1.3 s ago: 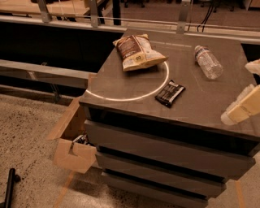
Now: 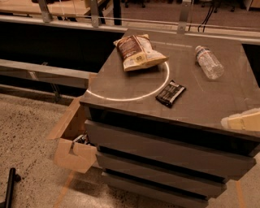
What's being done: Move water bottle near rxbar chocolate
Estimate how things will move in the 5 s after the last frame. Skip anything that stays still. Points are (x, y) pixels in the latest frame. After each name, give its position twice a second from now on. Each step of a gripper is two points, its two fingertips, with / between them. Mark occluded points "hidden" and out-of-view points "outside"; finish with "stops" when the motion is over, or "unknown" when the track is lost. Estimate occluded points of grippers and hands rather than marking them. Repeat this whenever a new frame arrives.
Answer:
clear plastic water bottle: (210, 63) (210, 63) (210, 63) (210, 63) (210, 63) (210, 63) (210, 63) (209, 62) (210, 63) (211, 65) (209, 70)
robot gripper: (223, 123)/(258, 87) (219, 113)/(258, 83) (214, 103)/(258, 79) (210, 94)/(258, 74) (203, 88)/(251, 69) (196, 83)/(241, 65) (193, 79)/(236, 60) (199, 73)/(224, 62) (204, 72)/(221, 63) (207, 74)/(222, 66) (207, 79)/(222, 71)

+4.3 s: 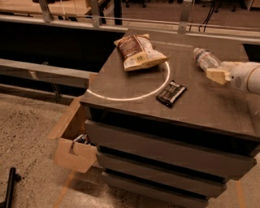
clear plastic water bottle: (211, 64) (209, 69) (207, 74) (205, 78) (201, 81) (200, 82) (198, 83) (198, 83) (202, 83) (206, 83) (208, 82)
robot gripper: (208, 73)/(223, 65) (207, 78)/(222, 69) (206, 83)/(221, 74) (205, 87)/(220, 78) (202, 90)/(217, 80) (200, 92)/(215, 82) (199, 93)/(213, 83) (196, 95)/(214, 83) (193, 99)/(219, 81) (190, 104)/(225, 80) (191, 104)/(230, 79)

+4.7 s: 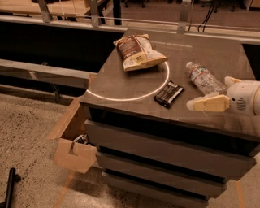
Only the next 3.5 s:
clear plastic water bottle: (208, 82) (209, 82) (211, 82) (215, 81) (218, 80) stops
robot gripper: (189, 105)/(227, 80) (191, 103)/(231, 78) (200, 98)/(240, 74) (211, 90)/(250, 69) (223, 83)/(258, 65) (226, 82)/(258, 64) (231, 80)/(258, 61) (237, 76)/(258, 58)

